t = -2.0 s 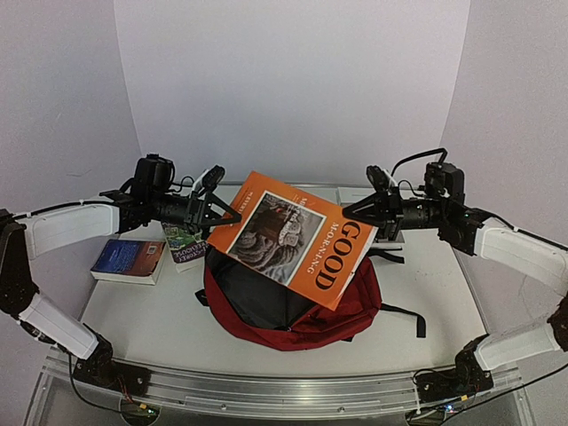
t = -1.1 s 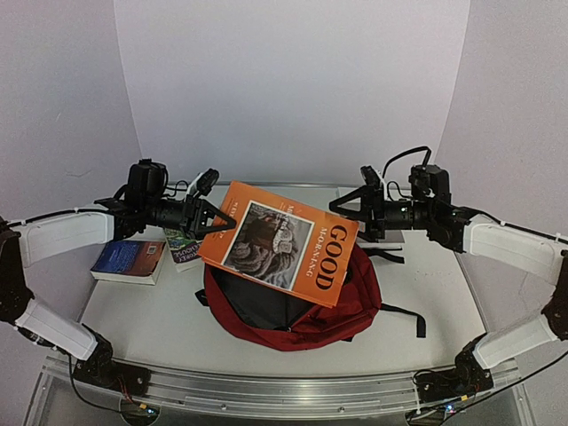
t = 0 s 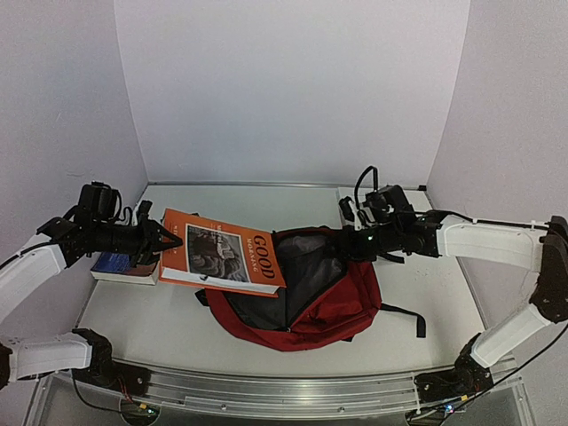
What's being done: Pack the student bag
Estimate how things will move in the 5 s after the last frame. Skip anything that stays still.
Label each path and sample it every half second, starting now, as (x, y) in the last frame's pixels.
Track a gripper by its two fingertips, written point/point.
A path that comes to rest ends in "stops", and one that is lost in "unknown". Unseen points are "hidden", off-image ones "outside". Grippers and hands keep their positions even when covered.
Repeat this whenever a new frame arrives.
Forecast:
orange Good Morning book: (222, 253) (230, 257) (248, 262) (286, 262) (313, 263) (316, 266) (301, 271) (302, 273) (308, 275) stops
red backpack: (292, 288) (294, 280) (295, 277) (305, 275) (319, 272) (319, 268) (310, 270) stops
left gripper: (183, 241)/(179, 248) (192, 245)/(189, 251) (212, 251)/(209, 257) (252, 251)/(248, 257) (283, 252)/(278, 258) (291, 259)/(287, 264) (275, 261)/(270, 267) (271, 273)/(266, 277) (264, 257)/(258, 262) (253, 243)/(245, 250) (220, 253)/(212, 262)
right gripper: (335, 248)/(340, 252) (327, 211)/(330, 216) (319, 201)/(323, 206) (317, 196)/(321, 202) (318, 194)/(321, 199) (318, 186)/(321, 191) (316, 185)/(320, 190) (315, 186)/(319, 192) (312, 187)/(316, 193) (310, 188)/(313, 194) (314, 193)/(317, 199)

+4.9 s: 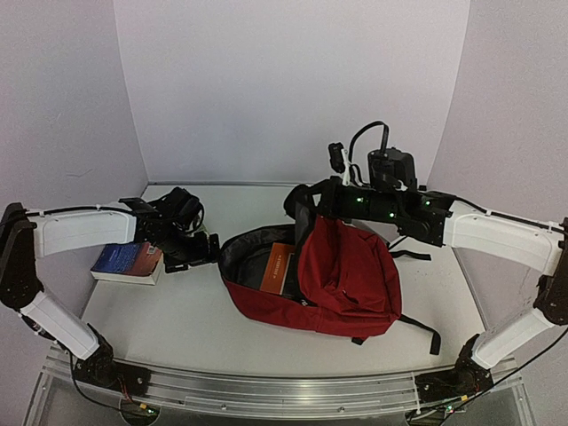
orange Good Morning book: (312, 276) (307, 275) (293, 277) (285, 278) stops
red backpack: (312, 272) (308, 274) (295, 280) (286, 282) stops
left gripper: (221, 251)/(213, 262) (216, 258)/(211, 264) (197, 268)/(194, 272) (193, 266)/(184, 274) (192, 253)/(177, 264) (192, 241)/(174, 254) (195, 243)/(176, 254) (196, 244)/(176, 255) (195, 243)/(176, 255) (196, 242)/(177, 254) (203, 236)/(183, 248)
right gripper: (309, 189)/(312, 194) (327, 205)/(331, 210) (350, 248)/(354, 252) (350, 258)/(364, 270) (363, 230)/(384, 246) (376, 215)/(397, 233) (381, 227)/(396, 244) (386, 233)/(396, 248) (388, 230)/(394, 244) (394, 210)/(399, 222) (396, 194)/(401, 201)

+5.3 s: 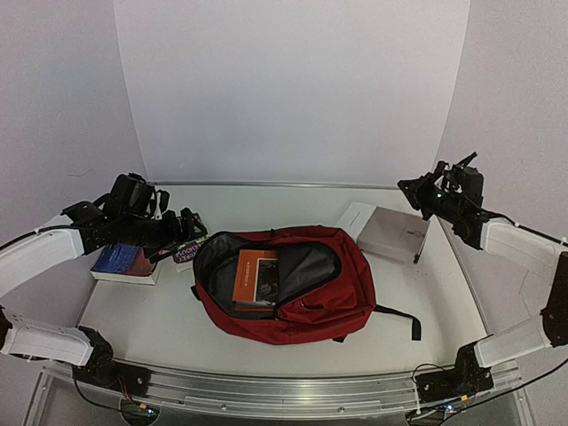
thick grey and white book: (382, 232) (382, 239) (382, 238) (373, 232) (336, 217) (306, 210) (289, 208) (286, 206) stops
left gripper: (207, 232)/(186, 244) (212, 230)/(190, 242) (227, 220)/(204, 230) (258, 204)/(234, 213) (263, 205)/(240, 215) (260, 207)/(238, 218) (261, 210)/(239, 219) (262, 210)/(244, 218) (263, 208)/(248, 216) (260, 203)/(246, 210) (258, 198)/(243, 204)
right gripper: (398, 184)/(402, 189) (405, 206)/(414, 216) (418, 236)/(435, 254) (403, 240)/(413, 252) (366, 222)/(376, 233) (333, 217)/(344, 228) (315, 217)/(326, 227) (311, 217)/(322, 227) (309, 216)/(320, 226) (309, 213)/(320, 224) (309, 210)/(320, 222)

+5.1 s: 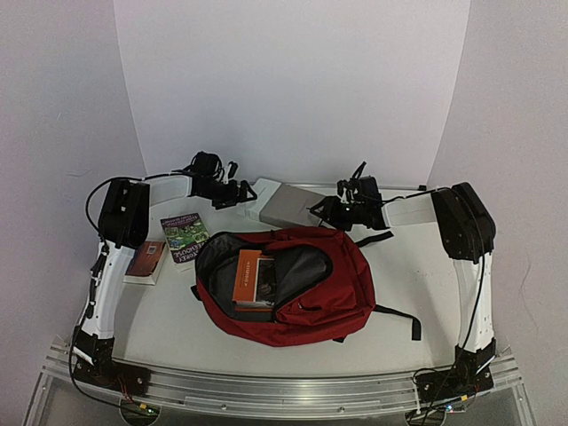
thick grey and white book: (284, 204) (284, 204) (283, 201) (286, 201) (285, 222) (287, 249) (287, 250) (287, 250) (287, 249) (288, 246) (302, 233)
left gripper: (257, 197)/(242, 203) (260, 201)/(242, 209) (259, 189)/(243, 197) (261, 178)/(246, 186) (255, 209)/(241, 219) (258, 263)/(243, 270) (253, 246)/(233, 260) (256, 253)/(238, 264) (259, 256)/(242, 266) (259, 252)/(242, 262) (242, 218)/(219, 233)
right gripper: (309, 209)/(320, 222) (309, 211)/(321, 223) (314, 200)/(326, 213) (322, 186)/(337, 201) (324, 208)/(341, 223) (332, 251)/(349, 266) (344, 239)/(365, 260) (329, 239)/(348, 256) (321, 238)/(340, 254) (320, 233)/(337, 250) (336, 208)/(348, 225)

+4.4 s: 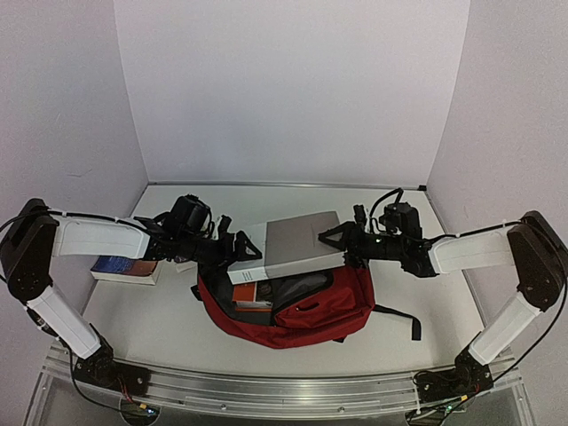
thick grey and white book: (287, 248) (300, 235) (306, 226) (306, 208) (304, 199) (305, 204) (278, 200) (241, 192) (217, 208) (198, 229) (210, 246)
left gripper: (262, 256)/(245, 266) (245, 223)/(222, 237) (243, 227)/(220, 243) (253, 219)/(238, 233) (259, 207)/(250, 218) (256, 202)/(247, 214) (232, 192)/(224, 205) (201, 181)/(193, 195) (181, 194)/(174, 207) (165, 212)/(159, 224) (174, 229)/(167, 240)
right gripper: (318, 236)/(335, 253) (334, 211)/(346, 228) (346, 201)/(356, 218) (357, 187)/(364, 204) (362, 182)/(368, 199) (363, 188)/(368, 205) (350, 206)/(362, 224) (332, 228)/(353, 247) (314, 248)/(331, 261) (298, 262)/(306, 268) (297, 227)/(302, 233)

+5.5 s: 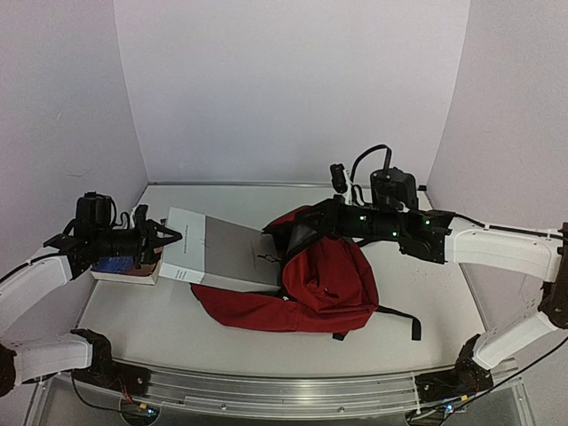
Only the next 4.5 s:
red backpack: (288, 275) (290, 273) (293, 272) (305, 268) (304, 267) (311, 268) (311, 267) (306, 267) (304, 267) (302, 269)
thick grey and white book: (219, 251) (245, 254) (273, 257) (286, 261) (280, 262) (294, 260) (304, 261) (311, 262) (315, 265) (319, 265)
left gripper: (183, 236)/(177, 248) (210, 240)/(203, 251) (239, 244)/(232, 255) (256, 251)/(247, 261) (243, 256)/(226, 268) (260, 259)/(244, 268) (269, 254)/(253, 265) (274, 250)/(260, 262) (258, 237)/(243, 250) (221, 247)/(214, 255)
right gripper: (295, 216)/(299, 221) (292, 215)/(297, 221) (289, 215)/(294, 220) (294, 210)/(298, 216) (297, 207)/(302, 212) (287, 213)/(292, 218) (283, 210)/(287, 215) (279, 205)/(284, 211) (293, 203)/(298, 208) (300, 207)/(304, 212)

